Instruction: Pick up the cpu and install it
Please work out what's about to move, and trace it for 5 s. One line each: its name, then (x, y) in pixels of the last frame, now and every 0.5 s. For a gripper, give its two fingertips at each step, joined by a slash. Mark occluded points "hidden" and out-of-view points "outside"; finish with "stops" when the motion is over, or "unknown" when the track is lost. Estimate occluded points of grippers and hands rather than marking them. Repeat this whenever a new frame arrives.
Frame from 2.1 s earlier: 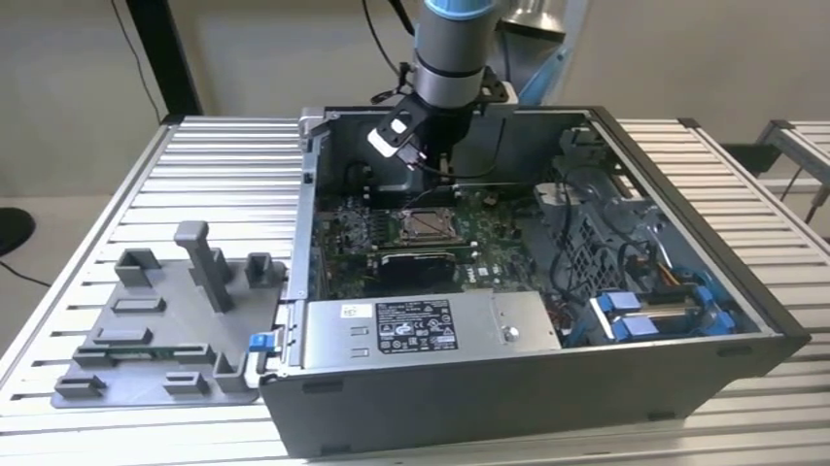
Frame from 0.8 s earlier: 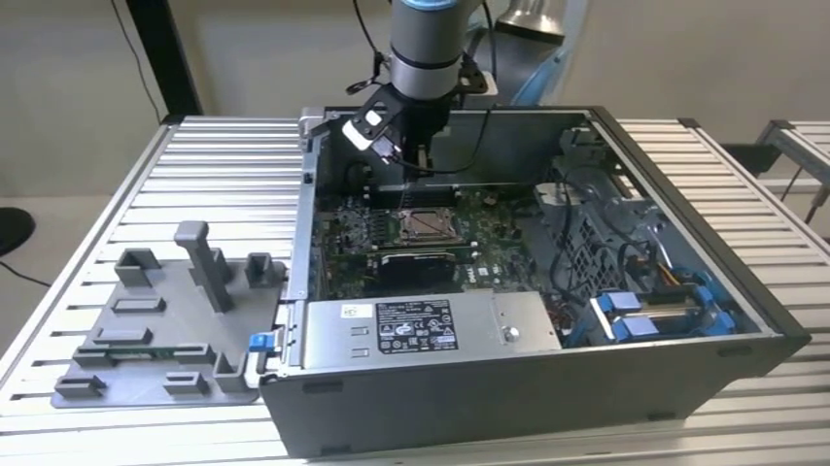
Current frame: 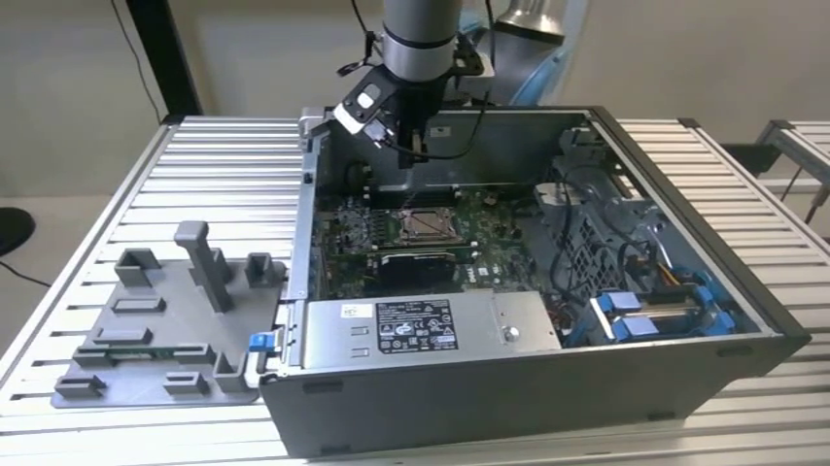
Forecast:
gripper: (403, 166)/(403, 166) (394, 168)/(394, 168) (393, 173)/(393, 173) (393, 177)/(393, 177) (393, 178)/(393, 178) (393, 183)/(393, 183) (394, 187)/(394, 187) (399, 191)/(399, 191) stops

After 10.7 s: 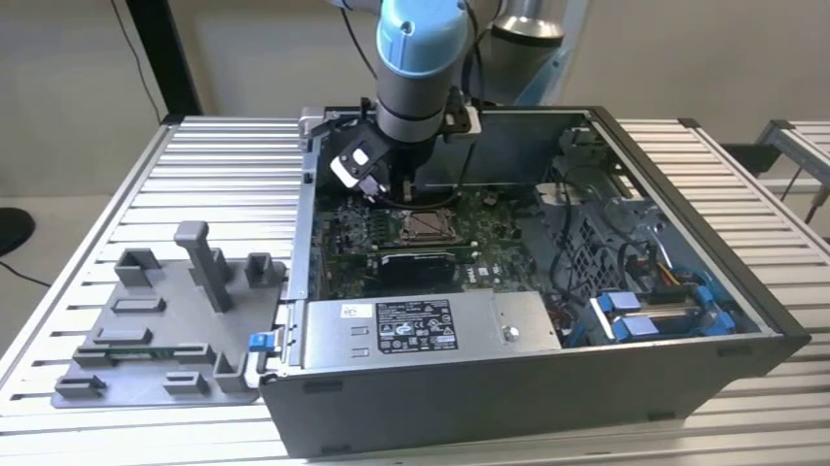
gripper: (395, 195)/(395, 195) (400, 195)/(400, 195) (400, 197)/(400, 197) (404, 197)/(404, 197) (407, 198)/(407, 198) (409, 199)/(409, 199) (410, 201)/(410, 201) (413, 203)/(413, 203) (416, 204)/(416, 204) stops

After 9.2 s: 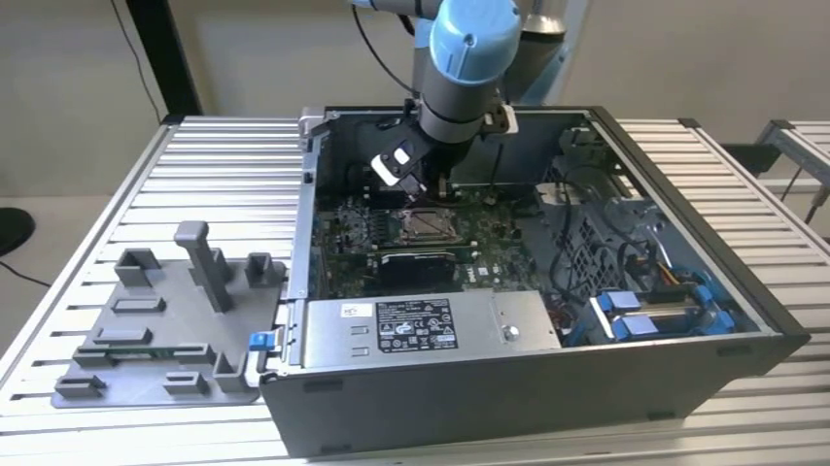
gripper: (425, 188)/(425, 188) (418, 179)/(418, 179) (404, 176)/(404, 176) (397, 180)/(397, 180) (397, 186)/(397, 186) (396, 189)/(396, 189) (396, 192)/(396, 192) (396, 196)/(396, 196) (396, 199)/(396, 199) (400, 200)/(400, 200) (405, 200)/(405, 200)

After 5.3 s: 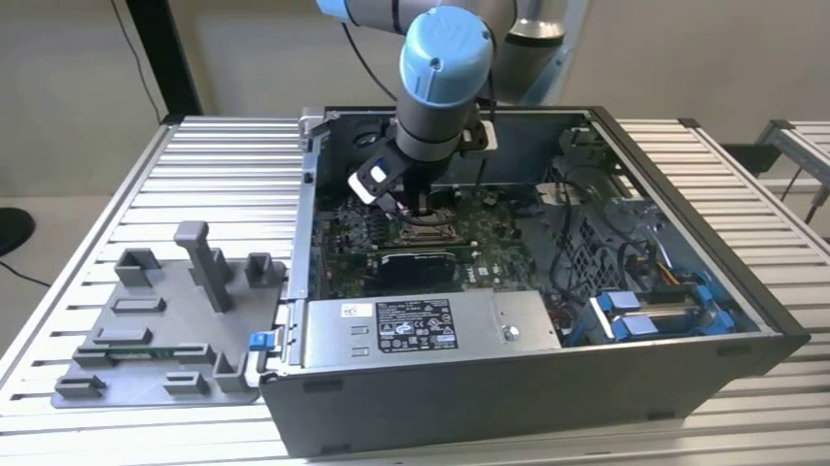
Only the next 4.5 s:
gripper: (409, 201)/(409, 201) (414, 202)/(414, 202) (420, 203)/(420, 203) (425, 204)/(425, 204) (430, 206)/(430, 206) (431, 208)/(431, 208) (431, 203)/(431, 203) stops

